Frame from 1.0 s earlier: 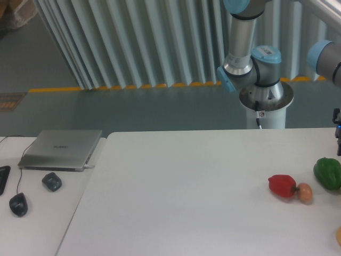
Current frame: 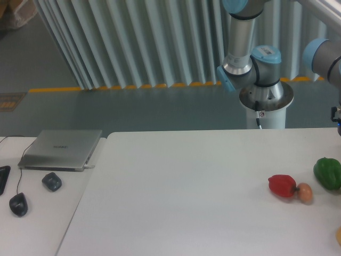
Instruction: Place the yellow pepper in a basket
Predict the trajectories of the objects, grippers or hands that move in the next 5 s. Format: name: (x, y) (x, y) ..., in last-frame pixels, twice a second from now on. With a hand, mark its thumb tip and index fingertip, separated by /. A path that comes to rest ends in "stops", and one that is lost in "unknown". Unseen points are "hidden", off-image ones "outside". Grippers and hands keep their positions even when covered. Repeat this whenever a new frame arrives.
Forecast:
human hand: outside outside outside outside outside outside (1, 210)/(3, 199) (7, 210)/(13, 193) (7, 210)/(12, 194) (6, 210)/(11, 195) (6, 211)/(9, 197)

